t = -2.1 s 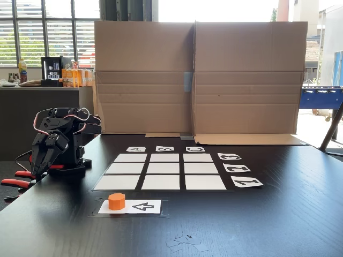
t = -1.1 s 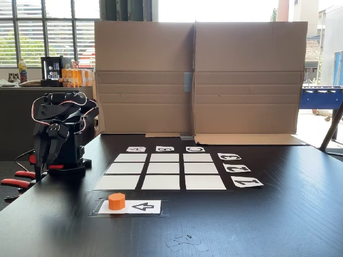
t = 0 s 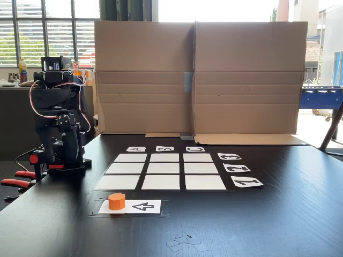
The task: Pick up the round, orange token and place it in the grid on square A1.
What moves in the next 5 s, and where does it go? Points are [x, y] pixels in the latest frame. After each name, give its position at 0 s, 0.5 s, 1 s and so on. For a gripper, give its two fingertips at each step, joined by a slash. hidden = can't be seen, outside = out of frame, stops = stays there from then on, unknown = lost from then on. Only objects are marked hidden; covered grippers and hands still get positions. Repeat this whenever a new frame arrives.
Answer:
orange token: [117, 201] [117, 201] [117, 201] [117, 201] [117, 202] [117, 202] [116, 198] [116, 195] [115, 192] [108, 141] [99, 123]
black robot gripper: [53, 161]/[73, 163] [71, 171]/[95, 167] [90, 180]/[118, 175] [96, 188]/[124, 182] [101, 196]/[130, 190] [107, 203]/[136, 197] [106, 201]/[133, 196] [106, 199]/[129, 195] [106, 197]/[125, 193] [99, 147]/[118, 143] [89, 130]/[109, 124]

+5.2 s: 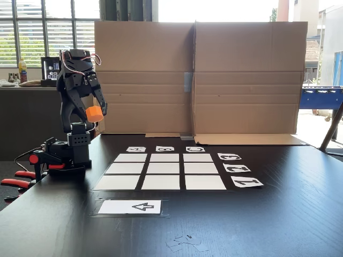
orange token: [94, 114] [99, 148] [102, 163] [110, 170] [115, 174] [115, 177] stops
black robot gripper: [85, 122]/[105, 115] [91, 152]/[108, 149] [94, 167]/[111, 164] [103, 174]/[118, 170] [107, 178]/[122, 175] [107, 181]/[122, 177] [107, 182]/[122, 178] [107, 182]/[125, 177] [107, 180]/[127, 174] [107, 171]/[131, 164] [79, 144]/[106, 138]

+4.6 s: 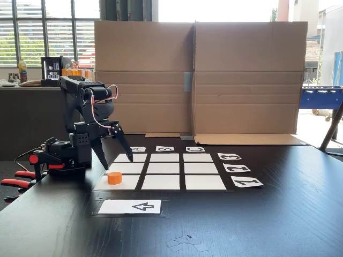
black robot gripper: [107, 170]/[132, 162] [74, 140]/[102, 134] [42, 110]/[71, 105] [24, 130]/[43, 130] [25, 156]/[30, 156] [29, 172]/[32, 172] [31, 174]/[33, 175] stops

